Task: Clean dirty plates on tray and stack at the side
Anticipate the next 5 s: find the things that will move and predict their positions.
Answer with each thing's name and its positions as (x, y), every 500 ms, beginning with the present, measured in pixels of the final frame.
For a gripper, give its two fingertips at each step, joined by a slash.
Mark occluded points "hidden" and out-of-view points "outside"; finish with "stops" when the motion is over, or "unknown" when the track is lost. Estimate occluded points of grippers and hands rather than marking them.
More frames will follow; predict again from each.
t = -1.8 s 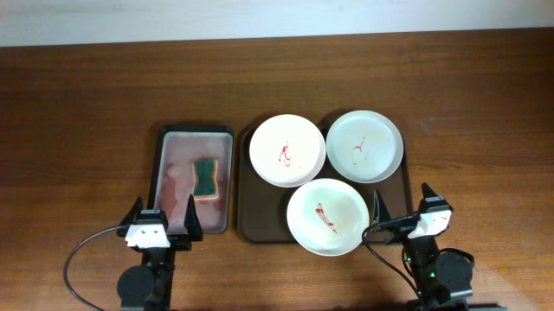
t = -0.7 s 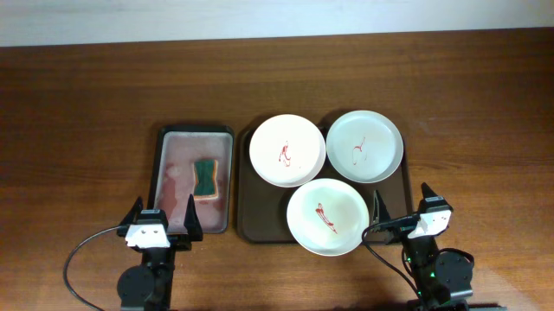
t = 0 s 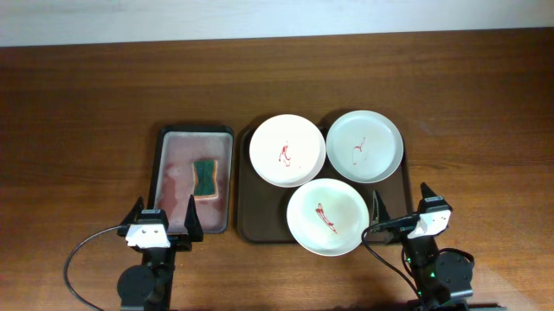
green and orange sponge: (205, 179) (205, 179) (205, 179) (205, 179) (205, 179) (205, 186) (203, 176) (200, 161) (197, 146) (197, 130) (194, 117)
robot's left gripper: (147, 198)/(192, 198) (143, 187)/(190, 186) (159, 187)/(203, 187) (181, 163)/(207, 162) (199, 176)/(219, 177) (207, 182)/(207, 182) (210, 195)/(210, 195) (210, 195)/(210, 195) (199, 151)/(199, 151) (195, 134)/(195, 134) (192, 120)/(192, 120)
robot's right gripper: (377, 192)/(420, 185) (378, 190)/(421, 186) (372, 178)/(416, 176) (370, 179)/(414, 177) (370, 179)/(414, 177) (375, 187)/(406, 186) (364, 209)/(371, 209) (362, 213)/(362, 213) stops

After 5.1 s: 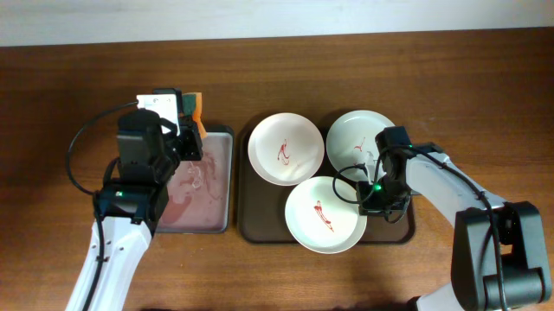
green and orange sponge: (193, 115) (200, 143) (213, 171) (231, 181) (263, 169) (322, 193) (336, 214) (297, 206) (228, 174) (213, 186) (213, 186)
cream white plate: (325, 214) (325, 214) (325, 214) (325, 214) (325, 214) (325, 214) (325, 213) (325, 213) (336, 197) (345, 164) (345, 155)
robot's left gripper: (191, 120)/(191, 120) (193, 132)/(193, 132) (219, 177)/(219, 177) (232, 182)/(232, 182) (247, 161)/(247, 161) (329, 195)/(329, 195) (340, 220)/(340, 220) (297, 204)/(297, 204) (229, 172)/(229, 172) (215, 184)/(215, 184) (202, 176)/(222, 177)
robot's right gripper: (362, 213)/(362, 213) (362, 213)/(362, 213) (362, 213)/(362, 213) (362, 213)/(362, 213) (362, 213)/(362, 213) (362, 213)/(362, 213) (362, 213)/(362, 213) (361, 213)/(361, 213) (374, 192)/(374, 192) (385, 161)/(385, 161) (380, 150)/(381, 150)

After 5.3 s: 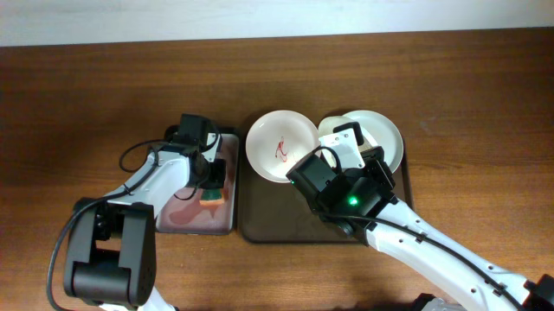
cream white plate: (345, 150) (377, 151) (437, 158) (458, 168) (455, 173) stops
pale pink plate: (283, 146) (283, 146) (283, 146) (283, 146) (283, 146) (281, 147) (279, 148) (292, 172) (299, 183) stops
robot's left gripper: (213, 177)/(219, 177) (205, 190)/(224, 190) (213, 191)/(226, 192) (212, 191)/(227, 192) (211, 189)/(228, 191) (211, 189)/(228, 191) (211, 189)/(228, 191) (211, 189)/(228, 190) (214, 182)/(227, 183) (214, 181)/(227, 182) (225, 182)/(225, 182)
robot's right gripper: (380, 150)/(380, 150) (428, 150)/(428, 150) (503, 175)/(503, 175) (465, 156)/(482, 169) (337, 154)/(354, 153) (310, 156)/(325, 158) (311, 158)/(312, 158) (335, 189)/(335, 189) stops

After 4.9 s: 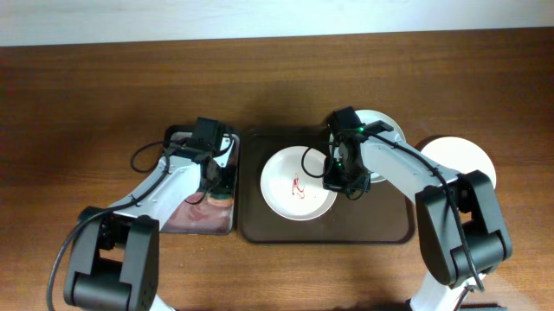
green and orange sponge: (222, 187) (211, 161) (218, 155) (218, 154) (219, 153) (219, 151) (217, 157) (242, 170) (301, 183) (311, 194) (289, 185)
robot's left gripper: (226, 182)/(227, 182) (212, 159)/(212, 159) (218, 153)/(218, 153) (218, 153)/(218, 153) (218, 151)/(218, 151) (218, 148)/(218, 148) (218, 148)/(218, 148) (244, 163)/(244, 163) (302, 177)/(302, 177) (315, 194)/(315, 194) (286, 182)/(286, 182)

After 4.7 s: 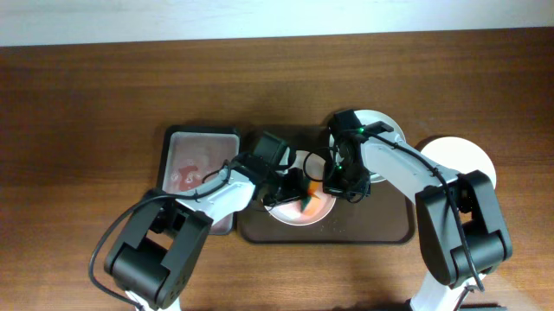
green and orange sponge: (311, 197) (275, 176) (250, 179) (224, 181) (214, 185) stops
pale pink plate: (299, 187) (298, 189) (298, 190) (298, 191) (298, 191) (307, 172) (309, 154) (342, 141) (428, 134) (444, 156) (457, 172)
robot's left gripper: (307, 193)/(307, 193) (275, 175)/(275, 175) (214, 188)/(224, 189) (220, 175)/(220, 175) (214, 193)/(218, 193) (199, 193)/(227, 195) stops
robot's right gripper: (334, 196)/(334, 196) (334, 197)/(334, 197) (334, 197)/(334, 197) (334, 197)/(334, 197) (335, 198)/(335, 198) (345, 173)/(345, 173) (350, 150)/(350, 150) (351, 141)/(351, 141) (462, 156)/(462, 156) (481, 174)/(495, 192) (390, 166)/(409, 176)

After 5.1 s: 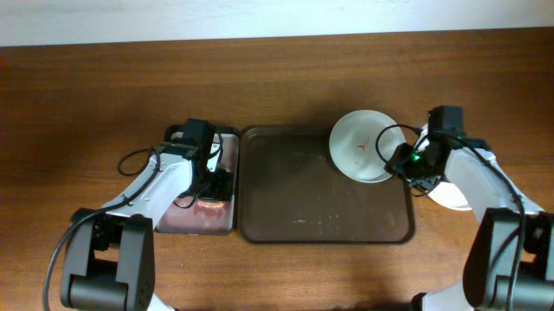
green and orange sponge: (213, 188) (213, 188) (214, 186) (218, 172) (218, 159) (216, 151) (235, 154) (264, 160) (294, 166) (293, 181) (231, 177)
pale blue-green plate: (368, 146) (354, 150) (313, 171) (312, 172) (312, 172) (312, 172) (309, 174) (304, 178) (299, 182) (298, 183) (310, 171)
robot's left gripper: (198, 190)/(230, 192) (199, 190)/(230, 192) (212, 183)/(221, 184) (218, 180)/(218, 180) (215, 154)/(215, 154) (215, 150)/(215, 150) (216, 149)/(216, 149) (211, 159)/(211, 159) (285, 159)/(285, 159) (300, 187)/(300, 187) (238, 174)/(238, 174)
robot's right gripper: (386, 167)/(403, 177) (387, 171)/(387, 171) (346, 185)/(346, 185) (346, 185)/(346, 185) (346, 185)/(346, 185) (346, 185)/(346, 185) (346, 185)/(346, 185) (346, 185)/(346, 185) (333, 191)/(334, 191) (333, 192)/(333, 192) (340, 184)/(340, 184)

